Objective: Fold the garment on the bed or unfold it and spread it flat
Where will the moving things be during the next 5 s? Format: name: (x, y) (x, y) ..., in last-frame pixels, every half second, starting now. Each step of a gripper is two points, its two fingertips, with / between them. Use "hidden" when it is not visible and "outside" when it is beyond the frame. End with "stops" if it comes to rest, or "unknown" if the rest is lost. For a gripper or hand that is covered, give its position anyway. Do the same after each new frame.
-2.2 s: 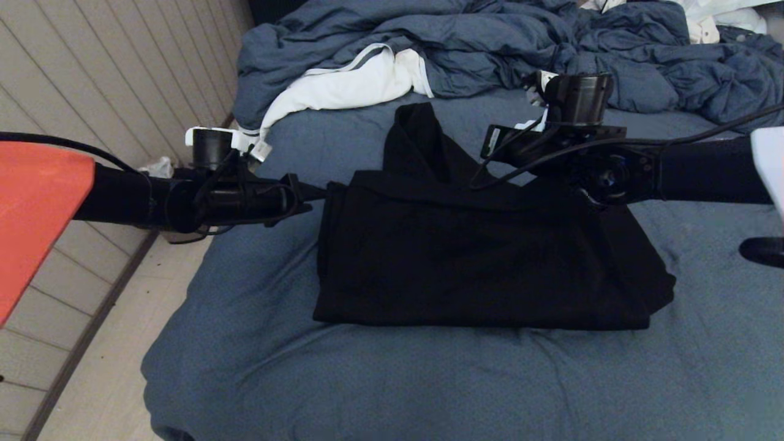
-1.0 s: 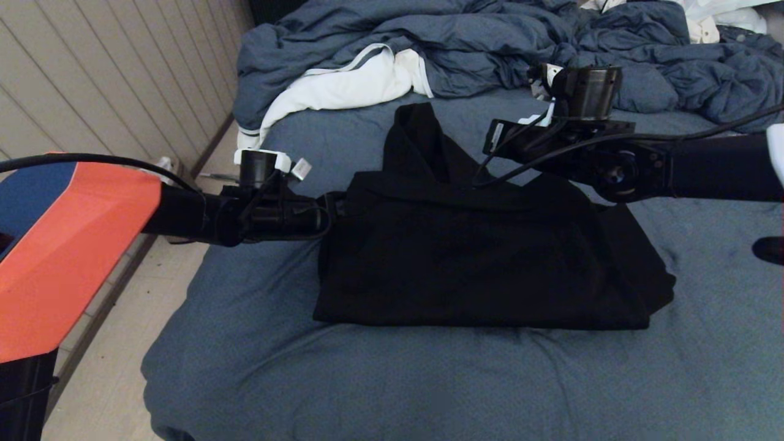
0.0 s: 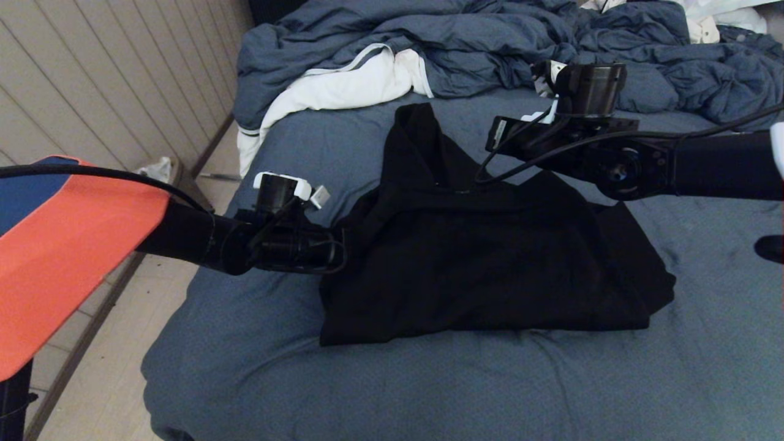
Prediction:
robot's left gripper: (365, 251)/(368, 250) (359, 260)/(361, 259) (368, 231)/(371, 231) (353, 232)/(360, 230) (328, 213)/(354, 204) (319, 224)/(352, 212) (326, 247)/(362, 237) (343, 269)/(381, 262) (358, 277)/(385, 273) (370, 281)/(374, 280) (372, 304)/(376, 303)

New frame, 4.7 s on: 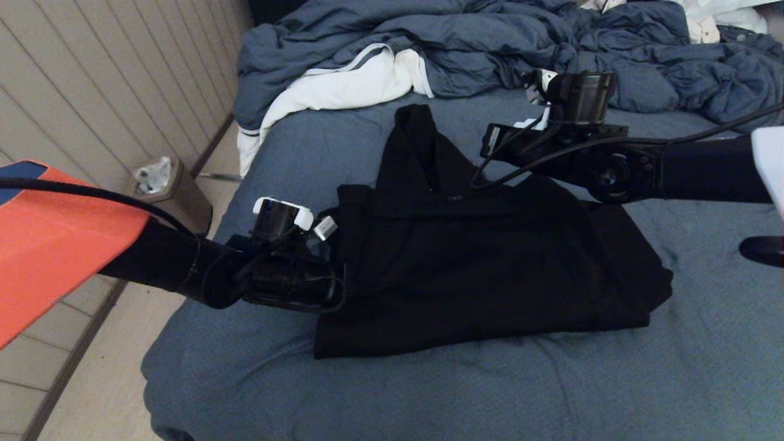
black hoodie: (477, 250) (473, 267) (471, 270) stops
robot's left gripper: (371, 291)/(375, 290) (375, 322)/(380, 321) (377, 331)/(382, 331) (353, 316)/(375, 315) (315, 290)/(349, 284) (290, 215)/(313, 206) (323, 171)/(324, 171) (359, 181)/(360, 180) (320, 207)/(321, 207) (266, 208)/(267, 208) (261, 209)/(262, 208)
robot's right gripper: (492, 135)/(493, 135) (491, 136)/(492, 136) (489, 138)/(491, 138) (490, 137)/(491, 138) (490, 137)/(491, 137) (491, 136)/(492, 136) (490, 136)/(492, 137) (480, 149)/(481, 149) (457, 158)/(458, 159) (449, 162)/(466, 162) (437, 166)/(471, 167)

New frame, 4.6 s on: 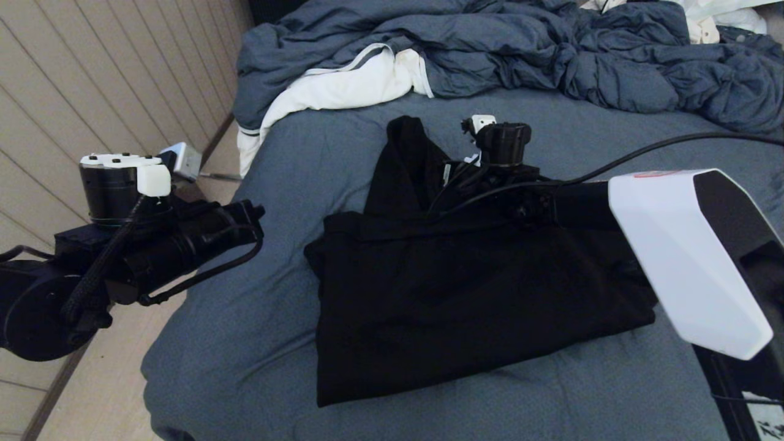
robot's left gripper: (263, 208)/(264, 207) (261, 210)/(262, 209) (262, 216)/(263, 216) (264, 220)/(265, 220) (267, 225)/(268, 225) (269, 230)/(270, 230) (271, 235)/(273, 234) stops
robot's right gripper: (446, 162)/(468, 162) (436, 167)/(472, 167) (429, 161)/(472, 161) (425, 160)/(467, 167) (421, 173)/(465, 171) (424, 189)/(467, 184) (436, 187)/(463, 183) (430, 181)/(468, 176) (432, 170)/(475, 164) (429, 173)/(473, 167) (430, 176)/(470, 170)

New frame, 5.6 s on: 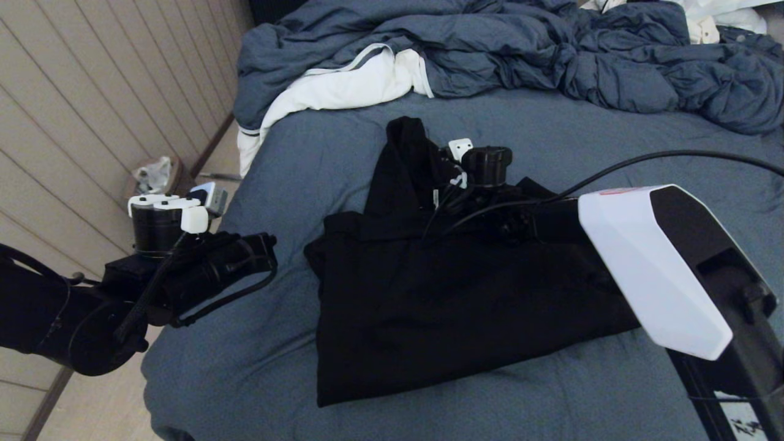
robot's left gripper: (276, 237)/(277, 237) (277, 240)/(279, 240) (277, 241)/(278, 240) (278, 238)/(279, 238) (289, 228)/(290, 228) (311, 191)/(312, 191) (372, 188)/(373, 188) (386, 184)/(409, 182) (406, 199)/(445, 202) (417, 209)/(457, 218) (435, 210)/(437, 210)
robot's right gripper: (448, 182)/(449, 182) (453, 164)/(455, 164) (462, 147)/(464, 146) (456, 180)/(458, 180) (464, 227)/(466, 227) (471, 250)/(472, 250) (469, 257)/(470, 257) (458, 273)/(460, 272) (458, 283)/(460, 282) stops

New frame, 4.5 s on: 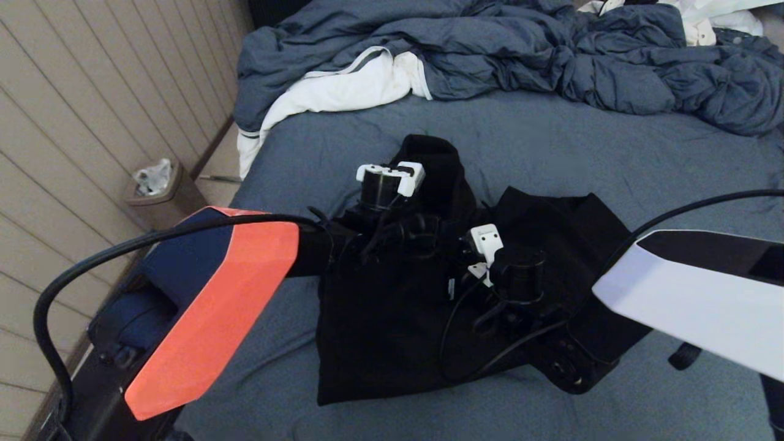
robot's left gripper: (417, 208)/(459, 217) (435, 211)/(437, 212) (423, 199)/(424, 199) (414, 224)/(415, 224) (409, 235)/(410, 236) (425, 201)/(427, 202) (411, 192)/(443, 196) (399, 207)/(440, 215) (409, 202)/(421, 204) (410, 195)/(412, 195) (402, 218)/(404, 218)

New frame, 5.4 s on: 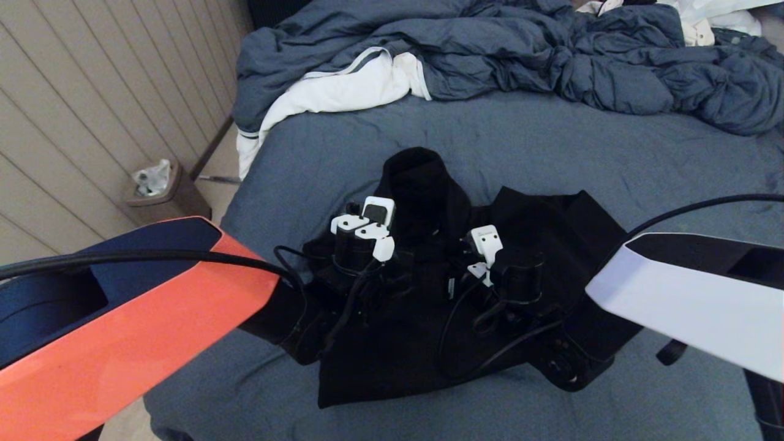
robot's left gripper: (391, 231)/(394, 231) (383, 246)/(386, 246) (391, 254)/(393, 255) stops
robot's right gripper: (467, 284)/(468, 284) (468, 283)/(469, 283) (472, 282)/(473, 282) (472, 280)/(476, 279) (463, 269)/(491, 262) (459, 251)/(502, 242) (452, 233)/(501, 224) (454, 223)/(506, 213) (454, 210)/(506, 203) (453, 195)/(506, 190) (453, 195)/(506, 190)

